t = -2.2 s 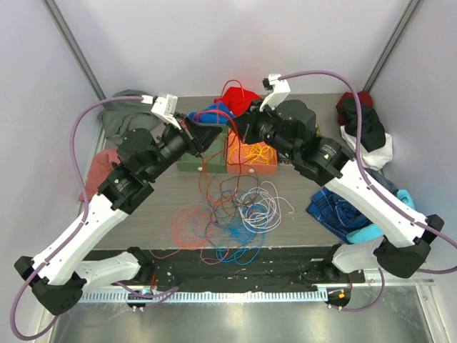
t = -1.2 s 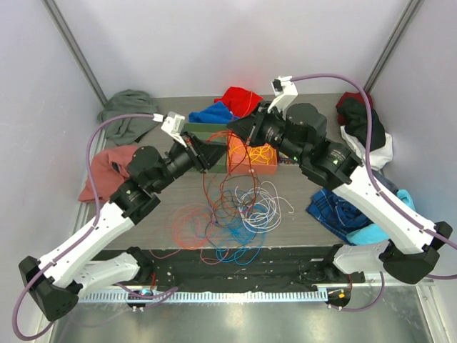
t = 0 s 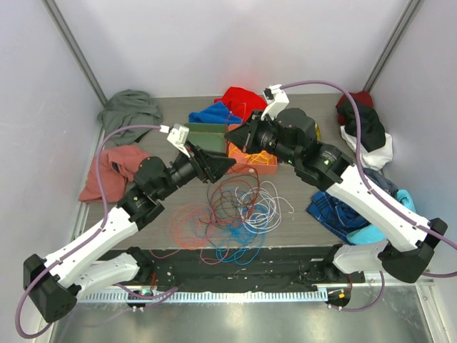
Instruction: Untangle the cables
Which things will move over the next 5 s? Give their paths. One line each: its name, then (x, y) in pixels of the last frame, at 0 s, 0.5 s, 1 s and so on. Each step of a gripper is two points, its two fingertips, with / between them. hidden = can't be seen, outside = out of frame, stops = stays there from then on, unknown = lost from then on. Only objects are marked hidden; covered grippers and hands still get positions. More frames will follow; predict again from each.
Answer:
red cable: (233, 182) (228, 177) (223, 171) (222, 164) (223, 161) (227, 158) (236, 156) (232, 160) (230, 162) (225, 163) (204, 153)
robot's left gripper: (226, 154)/(235, 159) (233, 156)/(233, 156) (205, 114)/(205, 114) (208, 92)/(208, 92) (214, 96)/(214, 96) (202, 127)/(203, 127) (221, 158)/(222, 158) (230, 161)/(231, 163) (232, 161)/(234, 164) (235, 162)/(235, 162) (214, 129)/(214, 129)
robot's right gripper: (228, 135)/(228, 135) (225, 141)/(234, 140) (262, 152)/(280, 149) (249, 187)/(266, 184) (244, 186)/(258, 183) (255, 150)/(255, 150) (249, 126)/(250, 126) (237, 128)/(238, 128) (231, 127)/(231, 127) (225, 129)/(227, 129) (265, 144)/(285, 143)

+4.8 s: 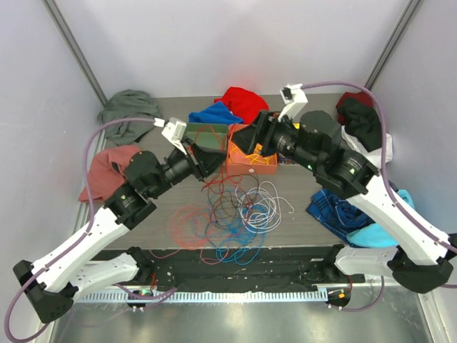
red cable: (219, 164) (189, 142) (198, 131) (207, 130) (205, 130) (204, 123) (205, 126) (192, 142) (205, 163) (218, 162) (224, 164)
robot's left gripper: (228, 152)/(228, 153) (215, 107)/(215, 107) (230, 89)/(230, 89) (240, 92)/(240, 92) (235, 91)/(235, 91) (234, 81)/(234, 81) (239, 84)/(239, 84) (220, 106)/(221, 106) (210, 151)/(210, 151) (218, 157)/(219, 158) (222, 157)/(225, 159)
robot's right gripper: (231, 134)/(248, 132) (252, 167)/(266, 164) (216, 192)/(231, 181) (204, 191)/(217, 180) (206, 188)/(218, 178) (219, 195)/(231, 185) (198, 187)/(209, 177) (226, 160)/(226, 160) (234, 108)/(234, 108) (233, 112)/(233, 112) (232, 114)/(232, 114)

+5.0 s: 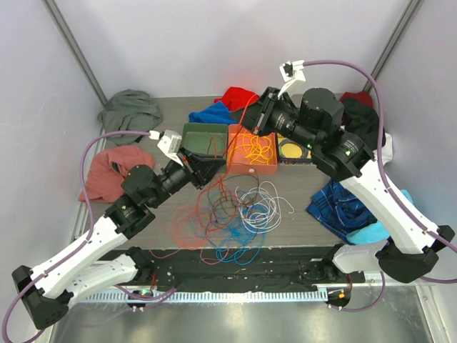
red cable: (224, 164) (231, 156) (228, 159) (228, 161) (224, 162) (220, 164) (217, 164) (201, 178) (201, 162) (200, 150) (200, 149)
robot's left gripper: (222, 157)/(225, 159) (226, 156)/(229, 159) (222, 159)/(227, 162) (214, 160)/(219, 165) (213, 161)/(217, 166) (225, 159)/(233, 166) (233, 159)/(233, 159) (213, 151)/(213, 152) (213, 102)/(213, 103) (219, 85)/(220, 86) (221, 85)/(222, 86)
robot's right gripper: (232, 114)/(232, 114) (227, 118)/(228, 118) (229, 117)/(229, 117) (233, 117)/(233, 117) (233, 114)/(233, 114) (225, 119)/(225, 119) (223, 123)/(223, 123) (234, 130)/(247, 128) (227, 181)/(239, 177) (200, 202)/(212, 194) (184, 211)/(196, 201)

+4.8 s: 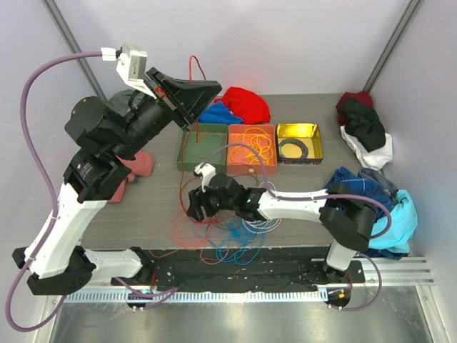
red cable: (200, 148) (200, 150) (215, 132) (236, 102) (235, 107) (238, 114) (244, 115) (247, 117) (252, 118) (257, 118) (253, 120)
robot's left gripper: (220, 84)/(220, 84) (222, 87)/(222, 88) (199, 110)/(200, 110) (202, 134)/(203, 134) (213, 139)/(214, 140) (216, 142)/(217, 143) (221, 141)/(222, 141) (204, 134)/(205, 134) (189, 123)/(206, 127) (197, 131)/(214, 138) (196, 140)/(212, 150)
robot's right gripper: (189, 212)/(201, 202) (179, 206)/(186, 200) (193, 159)/(194, 159) (212, 84)/(213, 84) (204, 95)/(205, 95) (204, 96)/(204, 96) (207, 102)/(208, 102) (217, 114)/(217, 114) (223, 99)/(223, 99) stops

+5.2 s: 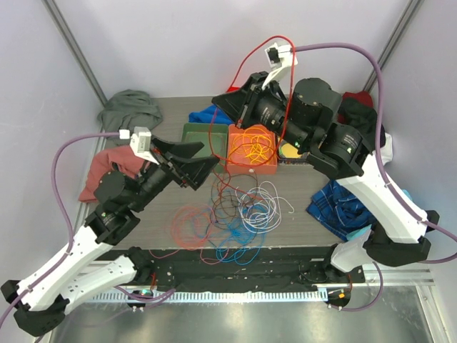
red cable: (250, 120) (247, 120) (245, 121) (243, 124) (226, 118) (206, 97) (201, 72) (205, 70) (206, 70) (207, 75) (214, 97)
robot's left gripper: (204, 143)/(220, 156) (217, 145)/(233, 156) (227, 151)/(239, 162) (234, 153)/(234, 153) (203, 125)/(203, 125) (193, 84)/(194, 84) (194, 37)/(195, 37) (203, 39)/(204, 39) (201, 37)/(202, 38) (205, 41)/(205, 42) (183, 81)/(183, 81)
robot's right gripper: (215, 98)/(216, 98) (209, 102)/(209, 102) (206, 102)/(206, 102) (204, 111)/(206, 111) (237, 137)/(261, 132) (245, 177)/(267, 170) (233, 179)/(253, 169) (212, 168)/(233, 157) (205, 164)/(225, 153) (217, 155)/(220, 153) (242, 110)/(243, 110)

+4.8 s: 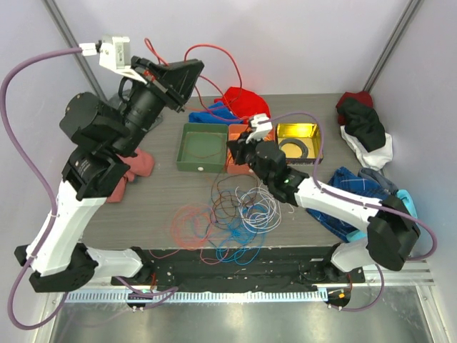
red cable: (208, 86) (219, 109) (229, 130) (232, 132) (234, 134) (233, 135) (232, 136) (231, 137) (219, 131) (208, 126) (208, 130)
robot's left gripper: (201, 61)/(201, 61) (183, 106)/(183, 106) (207, 133)/(208, 133) (217, 136)/(218, 136) (223, 138)/(223, 139) (223, 140)/(223, 140) (223, 140)/(224, 140) (224, 140)/(225, 140) (213, 127)/(214, 127) (201, 115)/(202, 115) (206, 115)/(207, 115)
robot's right gripper: (230, 141)/(230, 141) (249, 83)/(250, 83) (239, 97)/(240, 97) (232, 105)/(232, 105) (221, 111)/(221, 111) (219, 113)/(219, 113) (215, 116)/(215, 116) (208, 121)/(208, 121) (210, 117)/(211, 117) (209, 110)/(209, 110) (217, 105)/(217, 105)

